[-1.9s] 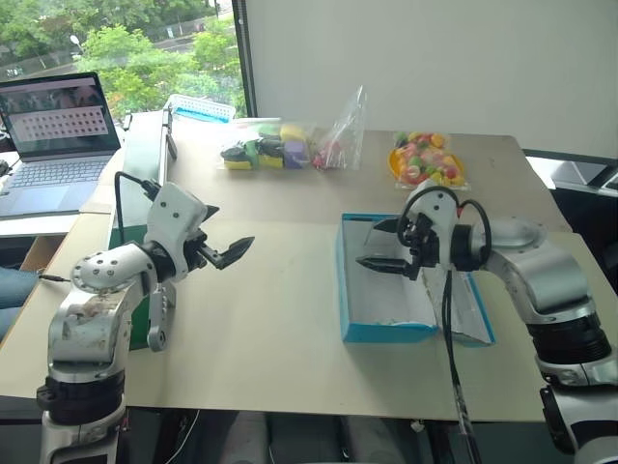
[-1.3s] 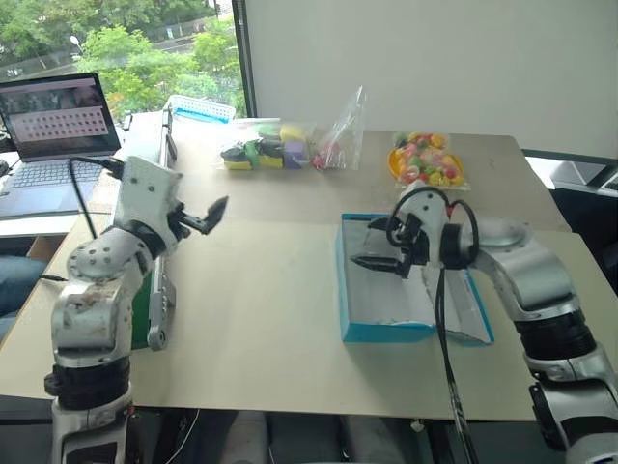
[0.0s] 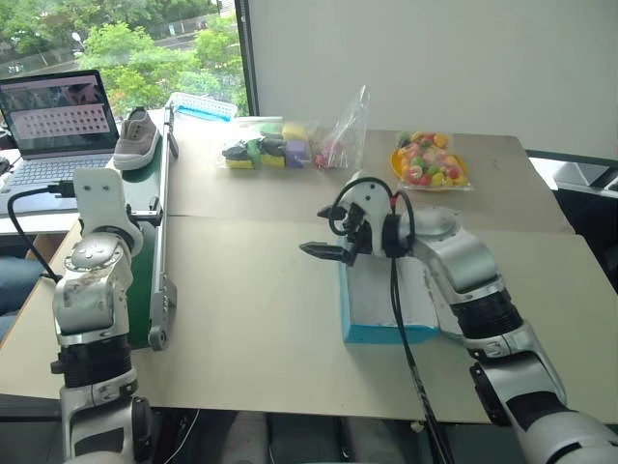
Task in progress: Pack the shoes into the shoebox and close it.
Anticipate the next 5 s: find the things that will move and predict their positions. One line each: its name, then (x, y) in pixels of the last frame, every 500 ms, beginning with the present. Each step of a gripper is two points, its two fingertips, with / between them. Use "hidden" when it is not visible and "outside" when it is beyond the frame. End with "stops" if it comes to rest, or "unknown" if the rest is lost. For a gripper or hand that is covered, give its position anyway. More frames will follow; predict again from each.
grey sneaker with white sole: (136, 142) (130, 168) (124, 201) (118, 239) (188, 221) (259, 204) (319, 195) (334, 190) (341, 190) (372, 192) (395, 243)
left gripper: (100, 196)/(156, 198) (82, 201)/(137, 206) (81, 199)/(130, 205) (111, 221)/(124, 221) (184, 201)/(194, 203) (257, 181)/(265, 185) (320, 171)/(327, 175) (336, 167)/(343, 173) (336, 174)/(348, 181) (267, 212)/(284, 238) (296, 260)/(305, 295)
right gripper: (317, 214)/(298, 246) (314, 219)/(296, 254) (317, 220)/(300, 255) (323, 218)/(307, 253) (335, 203)/(320, 227) (346, 187)/(333, 200) (356, 170)/(344, 175) (353, 163)/(342, 167) (356, 164)/(351, 167) (383, 163)/(379, 166) (395, 214)/(391, 218)

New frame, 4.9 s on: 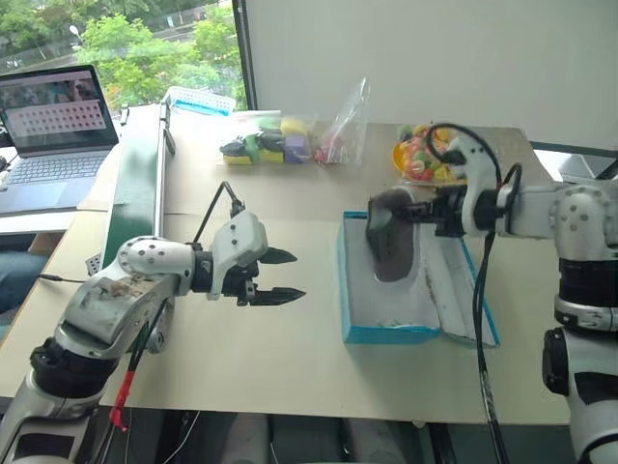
grey sneaker with white sole: (394, 237) (397, 270) (394, 269) stops
grey sneaker with white sole: hidden hidden hidden hidden (111, 95) (127, 117) (137, 147) (132, 177) (130, 203) (164, 193) (263, 172)
left gripper: (297, 259)/(306, 294) (292, 263)/(300, 298) (285, 250)/(296, 284) (278, 238)/(292, 270) (161, 207)/(201, 221) (111, 218)/(163, 225) (88, 230)/(143, 233) (82, 227)/(137, 228) (102, 221)/(143, 228) (145, 204)/(179, 212) (245, 188)/(277, 195)
right gripper: (395, 208)/(391, 212) (395, 241)/(392, 245) (388, 211)/(372, 223) (381, 181)/(352, 201) (324, 191)/(306, 220) (299, 199)/(281, 230) (286, 208)/(269, 240) (303, 205)/(283, 236) (316, 205)/(294, 234) (322, 199)/(296, 219) (328, 166)/(308, 168)

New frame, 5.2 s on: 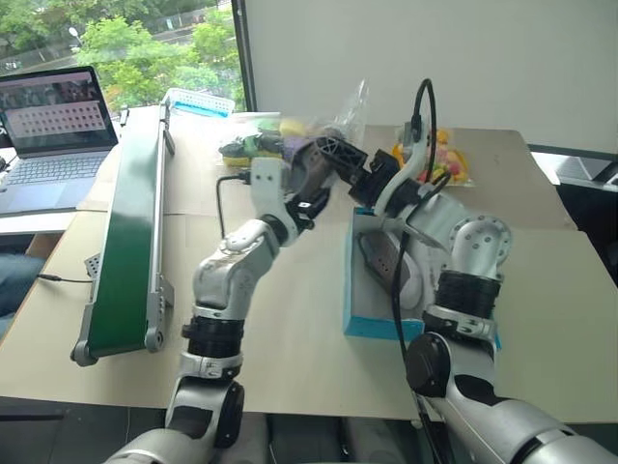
grey sneaker with white sole: (314, 166) (331, 160) (340, 153) (337, 166) (352, 180) (390, 229) (378, 276) (374, 283) (379, 285) stops
left gripper: (297, 184)/(328, 191) (312, 178)/(344, 185) (318, 173)/(351, 178) (317, 187)/(349, 195) (280, 193)/(316, 201) (275, 199)/(309, 210) (276, 198)/(311, 209) (277, 204)/(311, 219) (294, 222)/(316, 248) (311, 240)/(321, 278) (319, 244)/(319, 287)
right gripper: (330, 148)/(316, 141) (343, 149)/(330, 140) (355, 150)/(344, 141) (355, 158)/(349, 151) (367, 166)/(361, 161) (399, 213)/(393, 208) (386, 258)/(379, 255) (383, 266)/(376, 269) (412, 279)/(405, 282) (442, 291)/(435, 295) (456, 386)/(450, 389)

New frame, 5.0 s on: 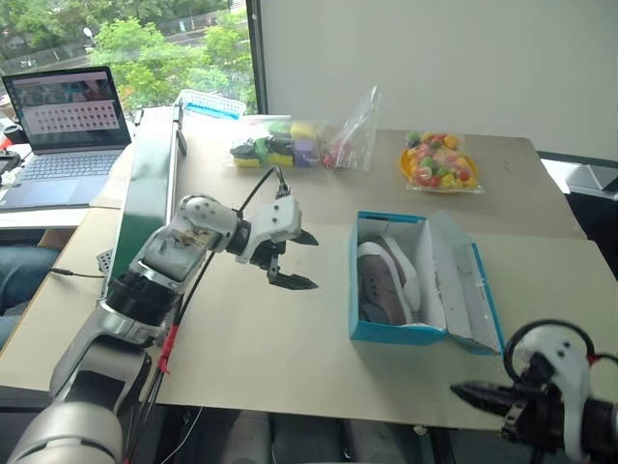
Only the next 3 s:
blue shoebox with hinged lid: (421, 280) (419, 278) (420, 278) (448, 267) (393, 274) stops
left gripper: (319, 244)/(319, 287) (316, 247)/(314, 290) (304, 245)/(304, 287) (296, 252)/(295, 295) (277, 257)/(272, 301) (271, 257)/(272, 300) (271, 254)/(276, 298)
right gripper: (456, 386)/(450, 389) (439, 349)/(436, 350) (445, 331)/(441, 333) (533, 304)/(528, 305) (370, 253)/(364, 255) (357, 261)/(352, 264) (356, 250)/(351, 253)

